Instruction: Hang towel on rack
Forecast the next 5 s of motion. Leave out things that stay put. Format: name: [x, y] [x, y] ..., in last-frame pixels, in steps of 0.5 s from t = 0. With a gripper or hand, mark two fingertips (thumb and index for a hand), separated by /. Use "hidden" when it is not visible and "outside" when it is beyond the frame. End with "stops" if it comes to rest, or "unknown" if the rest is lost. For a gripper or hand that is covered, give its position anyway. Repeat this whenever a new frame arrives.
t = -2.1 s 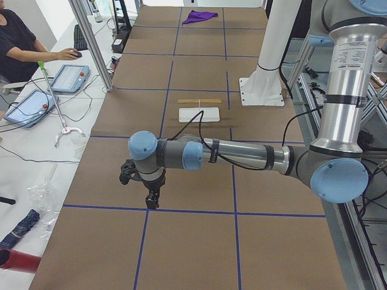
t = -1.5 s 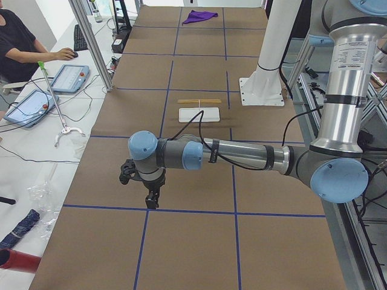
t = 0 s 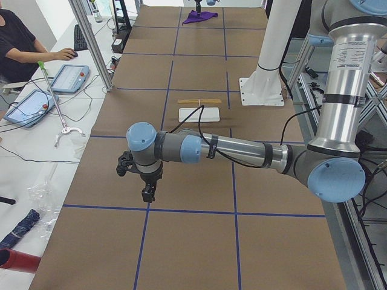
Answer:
purple towel: [200, 16] [200, 16] [199, 16] [199, 16] [194, 15] [184, 14] [174, 16] [171, 24] [178, 36] [186, 47] [191, 54]
robot's left gripper: [152, 199]/[159, 179] [152, 199]/[159, 179] [152, 199]/[159, 178] [152, 198]/[159, 178] [151, 197]/[159, 177] [151, 195]/[158, 175] [142, 183]/[152, 164] [133, 166]/[144, 149] [141, 142]/[149, 125] [157, 111]/[158, 93] [174, 87]/[171, 71]
robot's right gripper: [199, 17]/[198, 13] [200, 19]/[199, 14] [201, 19]/[199, 15] [200, 19]/[200, 18] [197, 18]/[197, 17] [187, 10]/[187, 10] [174, 5]/[174, 5] [164, 19]/[164, 19] [168, 31]/[168, 30] [182, 39]/[181, 39] [192, 45]/[192, 45]

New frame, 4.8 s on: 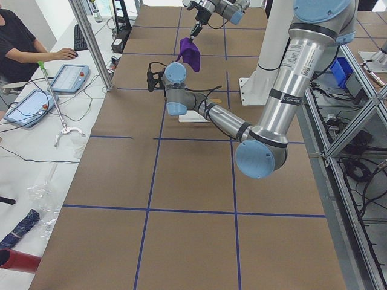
purple towel: [190, 54] [193, 54] [197, 54] [199, 54] [199, 54] [199, 54] [197, 61] [191, 72] [189, 69] [187, 67] [193, 69]
robot's left gripper: [165, 98]/[164, 81] [183, 75]/[179, 60] [185, 67]/[180, 52] [187, 65]/[183, 51] [192, 62]/[188, 51] [191, 57]/[191, 57] [191, 57]/[191, 56] [191, 57]/[191, 57] [191, 55]/[191, 54] [186, 48]/[186, 47] [187, 47]/[187, 47]
robot's right gripper: [189, 43]/[189, 43] [196, 46]/[196, 46] [198, 46]/[197, 46] [198, 45]/[198, 45] [198, 45]/[198, 45] [199, 44]/[199, 44] [200, 43]/[198, 44] [208, 39]/[202, 40] [208, 25]/[203, 26] [200, 17]/[196, 15] [199, 14]/[196, 9]

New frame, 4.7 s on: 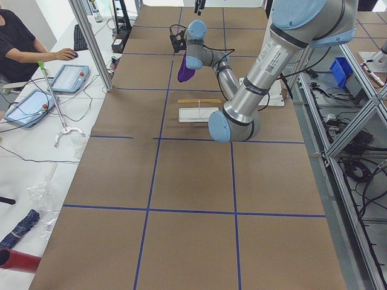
purple towel: [187, 66] [196, 71] [205, 76] [211, 84] [209, 93] [203, 100] [199, 104] [195, 108] stops
robot's left gripper: [185, 46]/[185, 46] [189, 49]/[189, 48] [199, 56]/[199, 56] [205, 70]/[204, 70] [203, 88]/[203, 87] [194, 103]/[194, 103] [193, 115]/[192, 115] [193, 119]/[193, 118] [197, 120]/[189, 110] [180, 124]/[178, 112] [162, 141]/[166, 127]
robot's right gripper: [199, 16]/[196, 14] [200, 13]/[198, 8] [202, 12]/[200, 6] [198, 14]/[197, 8] [197, 14]/[195, 8] stops

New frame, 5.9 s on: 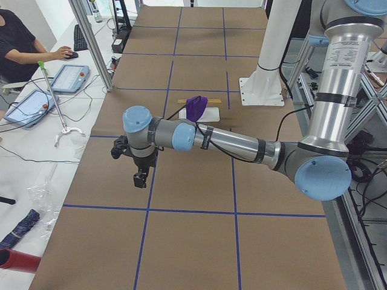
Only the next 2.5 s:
person's hand: [65, 50]/[72, 48] [53, 46]/[58, 47] [46, 47]/[50, 47] [45, 53]/[49, 52] [42, 59]/[46, 57] [40, 63]/[44, 61]
robot's left gripper: [144, 184]/[153, 166] [148, 205]/[156, 185] [153, 210]/[160, 189] stops

